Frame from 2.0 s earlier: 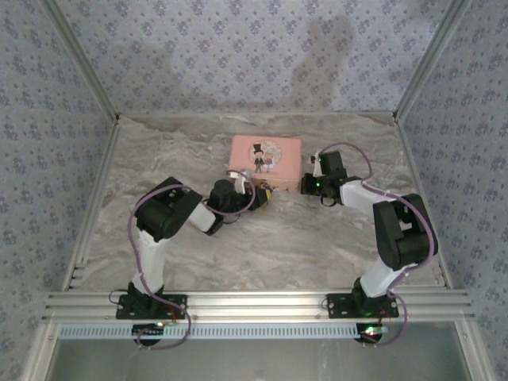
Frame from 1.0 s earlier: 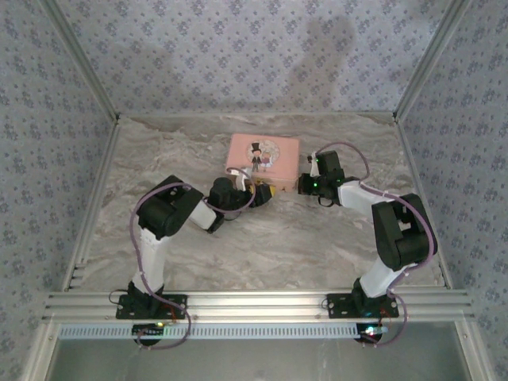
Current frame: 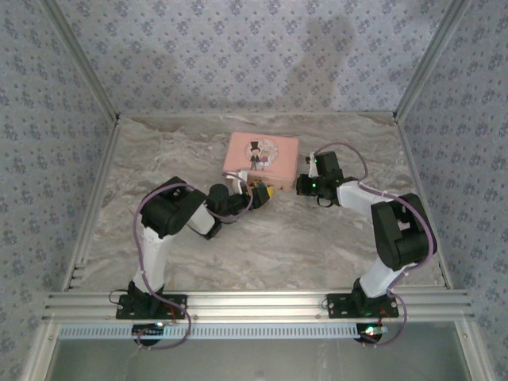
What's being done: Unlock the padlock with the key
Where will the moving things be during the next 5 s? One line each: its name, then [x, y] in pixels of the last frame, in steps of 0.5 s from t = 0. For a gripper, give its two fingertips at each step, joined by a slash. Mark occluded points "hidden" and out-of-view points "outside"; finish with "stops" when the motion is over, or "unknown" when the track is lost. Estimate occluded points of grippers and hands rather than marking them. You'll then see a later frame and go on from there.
pink tin case: [261, 160] [260, 160] [261, 159] [262, 160] [265, 162] [272, 168] [279, 172] [284, 172] [289, 173] stops
small blue padlock: [264, 188] [261, 187] [260, 186] [259, 186] [260, 188] [264, 192] [271, 196] [275, 196] [279, 197] [277, 198] [275, 199]
small silver key: [273, 190] [269, 187] [268, 186] [267, 187] [268, 190] [272, 195] [279, 199] [283, 200] [287, 201] [285, 203] [283, 204]
robot's left gripper: [263, 189]/[271, 189] [260, 188]/[266, 187] [261, 188]/[263, 187] [261, 188]/[262, 187] [261, 191]/[261, 190] [262, 194]/[263, 193] [276, 200]/[276, 199] [279, 195]/[280, 194] [281, 197]/[281, 197] [276, 202]/[276, 201] [274, 202]/[275, 201]
robot's right gripper: [298, 185]/[298, 185] [297, 185]/[298, 185] [297, 184]/[297, 184] [298, 186]/[299, 186] [311, 187]/[311, 187] [311, 193]/[311, 193] [307, 204]/[307, 204] [305, 207]/[305, 207] [302, 211]/[302, 211] stops

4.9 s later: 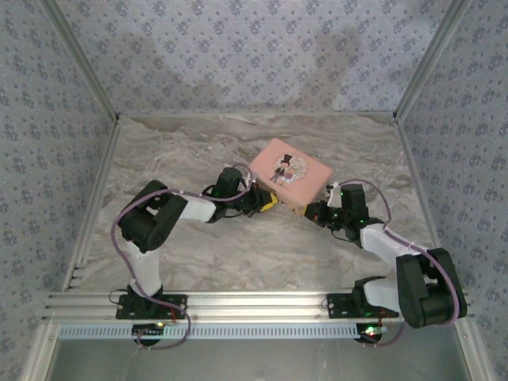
small blue padlock: [275, 199] [276, 200] [283, 200] [284, 200] [285, 199] [285, 199] [285, 198] stops
robot's left gripper: [274, 202]/[275, 201] [277, 202]/[278, 202] [284, 202]/[285, 202] [285, 202]/[285, 201] [286, 201]/[286, 200] [286, 200]/[286, 199] [286, 199]/[287, 199] [286, 198]/[286, 197] stops
robot's right gripper: [303, 211]/[304, 211] [299, 212]/[299, 212] [299, 216]/[299, 216] [295, 211]/[295, 212] [292, 207]/[292, 208] [292, 207]/[292, 208] [291, 206]/[292, 206] [291, 204]/[291, 204] stops

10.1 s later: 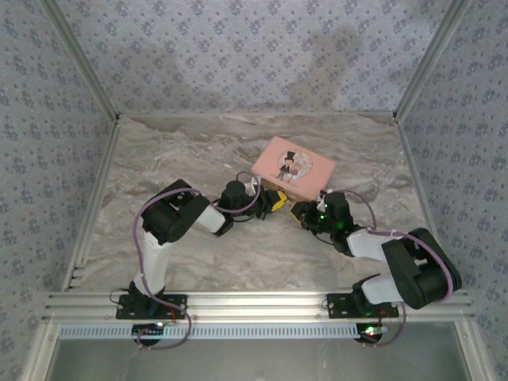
robot's right gripper: [290, 209]/[292, 212] [292, 203]/[293, 204] [290, 198]/[290, 199] [292, 208]/[297, 213] [291, 208]/[299, 209] [289, 206]/[299, 205] [287, 202]/[298, 199] [289, 200]/[298, 196] [289, 200]/[296, 197] [291, 199]/[292, 198] [284, 213]/[294, 209]

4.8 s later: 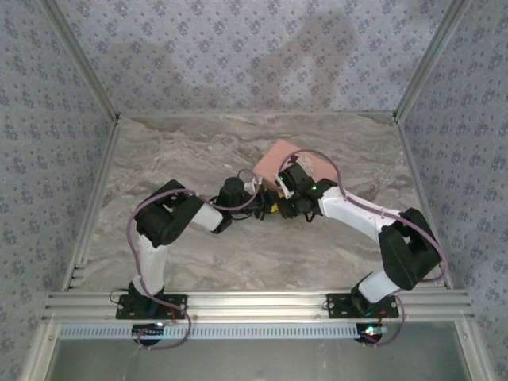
robot's left gripper: [285, 200]/[285, 199] [279, 206]/[280, 205] [271, 213]/[276, 209] [256, 188]/[264, 183] [248, 174]/[257, 169] [246, 173]/[255, 168] [245, 174]/[254, 169] [241, 172]/[249, 167] [246, 174]/[253, 170] [250, 176]/[256, 172] [236, 175]/[244, 170]
robot's right gripper: [284, 208]/[293, 205] [283, 211]/[292, 208] [294, 208]/[303, 207] [284, 208]/[296, 206] [280, 208]/[293, 207] [280, 208]/[289, 207] [285, 207]/[286, 207] [287, 212]/[288, 212] [283, 213]/[283, 213] [271, 206]/[271, 205] [272, 205]/[273, 204]

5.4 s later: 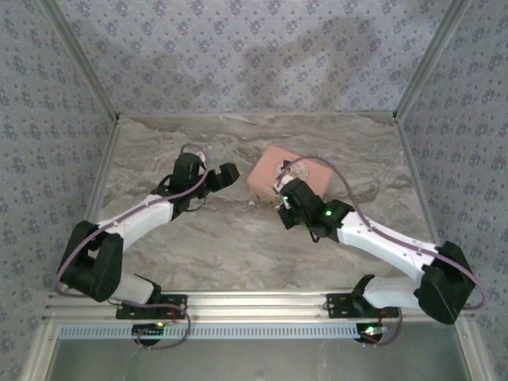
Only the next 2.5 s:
robot's left gripper: [217, 181]/[236, 171] [200, 193]/[222, 186] [196, 199]/[220, 191] [195, 201]/[218, 193] [177, 179]/[204, 174] [138, 194]/[165, 189]
robot's right gripper: [286, 205]/[287, 205] [345, 208]/[346, 209] [351, 226]/[351, 226] [346, 214]/[355, 221] [347, 176]/[374, 190] [348, 182]/[377, 188]

